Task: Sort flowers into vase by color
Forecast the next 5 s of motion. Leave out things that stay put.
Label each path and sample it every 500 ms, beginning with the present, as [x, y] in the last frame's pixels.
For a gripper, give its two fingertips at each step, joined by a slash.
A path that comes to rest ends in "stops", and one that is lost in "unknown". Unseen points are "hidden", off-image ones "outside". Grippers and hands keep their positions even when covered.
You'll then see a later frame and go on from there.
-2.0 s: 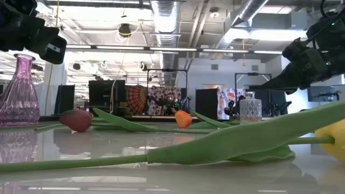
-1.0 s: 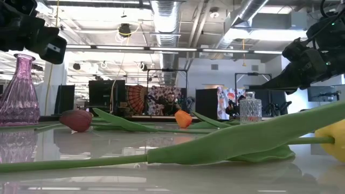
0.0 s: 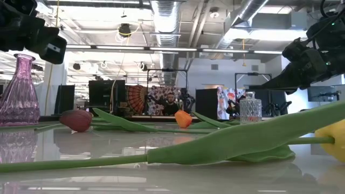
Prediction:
dark red tulip: [118, 123] [118, 123] [118, 123] [118, 123] [118, 123] [118, 123] [118, 123] [118, 123] [118, 123] [116, 122] [106, 120]
robot's left gripper: [56, 30]/[45, 24] [71, 22]/[64, 12] [78, 21]/[73, 13] [89, 31]/[87, 26] [87, 36]/[87, 32] [96, 43]/[98, 40] [114, 44]/[116, 43] [114, 35]/[115, 33] [111, 32]/[111, 30] [96, 29]/[96, 26] [88, 27]/[89, 24]
robot's right gripper: [263, 91]/[263, 91] [263, 90]/[263, 90] [254, 48]/[253, 49] [216, 31]/[215, 33] [157, 57]/[158, 59] [161, 70]/[162, 72] [210, 76]/[210, 78] [168, 77]/[168, 80] [173, 137]/[174, 135] [178, 145]/[179, 143] [130, 89]/[130, 89]

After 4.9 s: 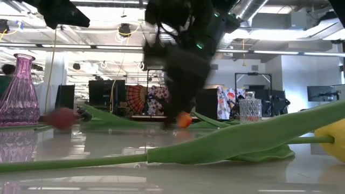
dark red tulip: [106, 120] hidden [47, 9] [48, 11] [47, 11] [54, 15] [44, 20] [35, 22] [33, 24] [35, 26] [36, 26]
robot's left gripper: [90, 25]/[90, 23] [76, 33]/[79, 31] [72, 32]/[74, 29] stops
robot's right gripper: [160, 124]/[160, 124] outside outside outside outside outside [56, 3]/[56, 3] [30, 27]/[35, 34] [67, 44]/[75, 55] [158, 56]/[158, 69] [207, 77]/[201, 89]

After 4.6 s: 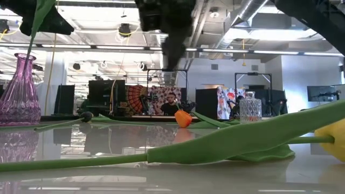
tulip with green leafy stem: hidden hidden hidden hidden hidden hidden [310, 24] [199, 19] [92, 14] [78, 15] [55, 17]
robot's right gripper: [177, 58]/[175, 71] [206, 84]/[201, 94] [234, 90]/[225, 94] outside/[327, 93] outside/[342, 121] outside outside/[341, 87] outside outside outside outside

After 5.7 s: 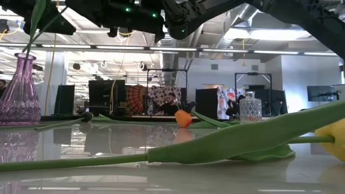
dark red tulip: [34, 26] [31, 26] [26, 25] [26, 25] [26, 25] [28, 25] stops
tulip with green leafy stem: [53, 20] [52, 25] [53, 25] [54, 21] [52, 21] [56, 22] [58, 24] [50, 26] [45, 28] [42, 30] [42, 30]
robot's right gripper: [70, 2]/[70, 2] [66, 7]/[68, 9] [68, 11]/[69, 11] [74, 1]/[74, 2] [71, 1]/[71, 2] [66, 17]/[66, 18] [67, 11]/[69, 13] [78, 21]/[83, 27] [136, 52]/[136, 58] [188, 53]/[185, 62] [224, 41]/[219, 48]

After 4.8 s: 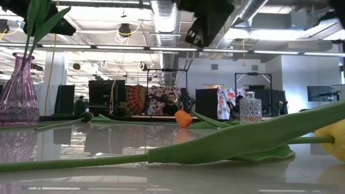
robot's left gripper: [74, 33]/[76, 31] [90, 33]/[93, 33] [93, 53]/[96, 52] [94, 60]/[96, 59] [93, 63]/[96, 62] [91, 75]/[94, 73] [83, 95]/[87, 94] [76, 115]/[84, 115] [76, 126]/[83, 127] [100, 104]/[100, 104] [93, 88]/[94, 88]
robot's right gripper: [213, 37]/[208, 45] [232, 45]/[228, 51] [226, 55]/[221, 60] [215, 64]/[211, 68] [210, 105]/[207, 107] [199, 101]/[198, 104] [197, 96]/[195, 99] [199, 96]/[196, 99] [199, 97]/[196, 99] [199, 96]/[197, 99] [192, 92]/[190, 95]

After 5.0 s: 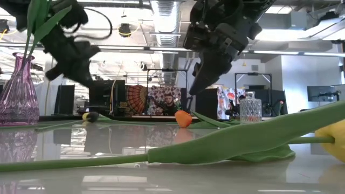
dark red tulip: [30, 25] [30, 25] [29, 25] [25, 25] [25, 25] [25, 25] [25, 25] [25, 25] [25, 25] [25, 25] [9, 24]
purple glass vase: [19, 94] [19, 94] [18, 94] [16, 94] [16, 94] [16, 94] [16, 94] [16, 94] [16, 94] [16, 94] [4, 94]
tulip with green leafy stem: [42, 30] [42, 30] [41, 30] [37, 30] [37, 30] [37, 30] [37, 30] [37, 30] [37, 30] [37, 30] [23, 26]
dark purple tulip: [72, 122] [73, 122] [79, 120] [87, 100] [77, 48] [59, 26] [38, 24] [34, 32] [34, 32] [33, 32] [38, 32]
robot's left gripper: [93, 88]/[94, 88] [83, 120]/[92, 119] [86, 127]/[89, 127] [129, 86]/[129, 86] [108, 8]/[108, 8] outside outside outside outside outside outside
robot's right gripper: [192, 92]/[190, 95] [186, 87]/[184, 90] [185, 86]/[183, 89] [187, 87]/[185, 90] [196, 91]/[193, 94] [189, 87]/[187, 91] [188, 85]/[186, 89] [187, 83]/[185, 87] [187, 83]/[185, 87] [187, 83]/[185, 87] [191, 87]/[189, 90]

